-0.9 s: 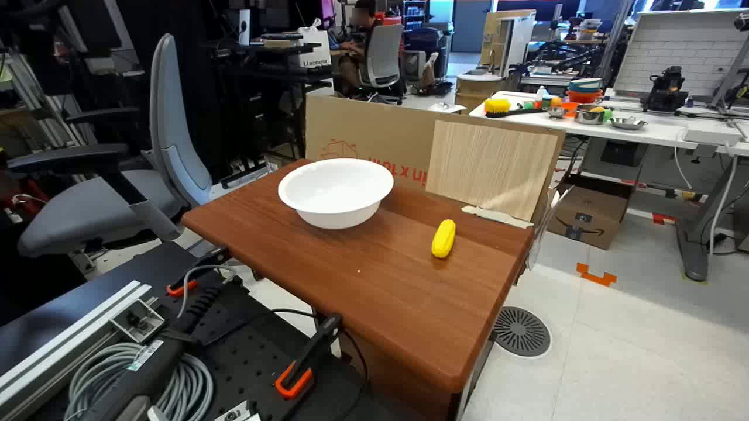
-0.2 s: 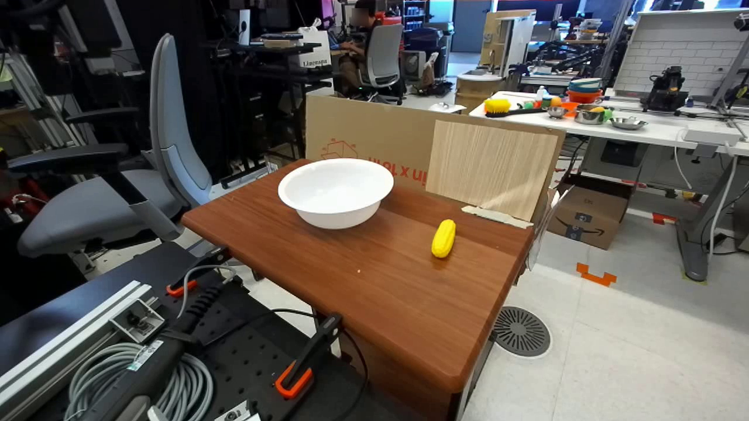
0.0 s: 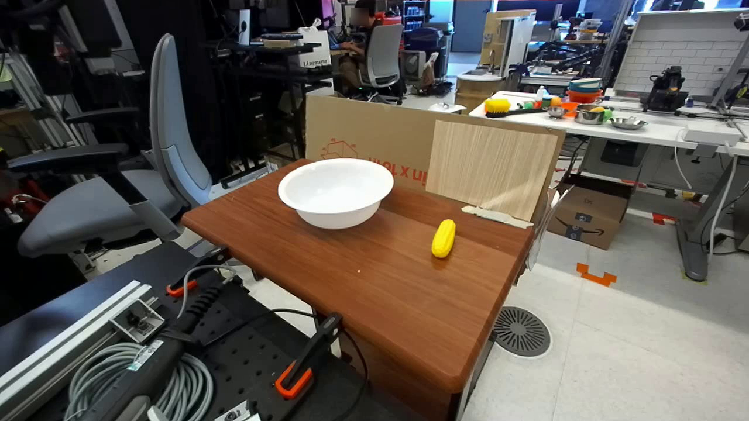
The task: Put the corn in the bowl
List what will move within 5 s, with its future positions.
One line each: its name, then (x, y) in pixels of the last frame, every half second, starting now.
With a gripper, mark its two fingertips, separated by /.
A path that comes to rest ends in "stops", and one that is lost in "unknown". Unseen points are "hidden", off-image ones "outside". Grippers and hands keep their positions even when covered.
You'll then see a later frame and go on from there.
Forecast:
gripper: (109, 99)/(63, 93) (109, 99)/(63, 93) (114, 98)/(67, 93) (261, 90)/(216, 77) (383, 118)/(336, 92) (388, 129)/(332, 109) (448, 156)/(374, 147) (473, 184)/(413, 163) (484, 215)/(439, 189) (471, 229)/(432, 204) (446, 237)/(407, 214)

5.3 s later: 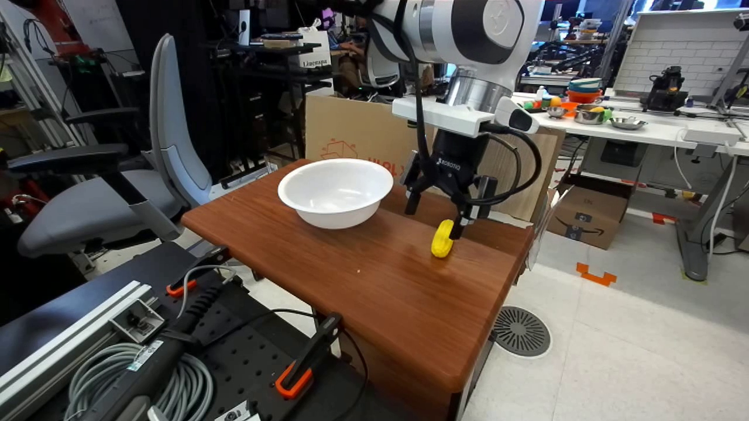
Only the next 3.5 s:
yellow toy corn: (444, 239) (444, 239) (445, 239) (428, 214) (399, 173) (367, 136) (304, 156) (318, 182)
gripper: (453, 239)/(411, 217) (472, 251)/(428, 229) (466, 261)/(430, 241) (461, 246)/(447, 239) (449, 199)/(438, 191) (376, 139)/(365, 134) (314, 159)/(306, 155) (333, 188)/(326, 183)

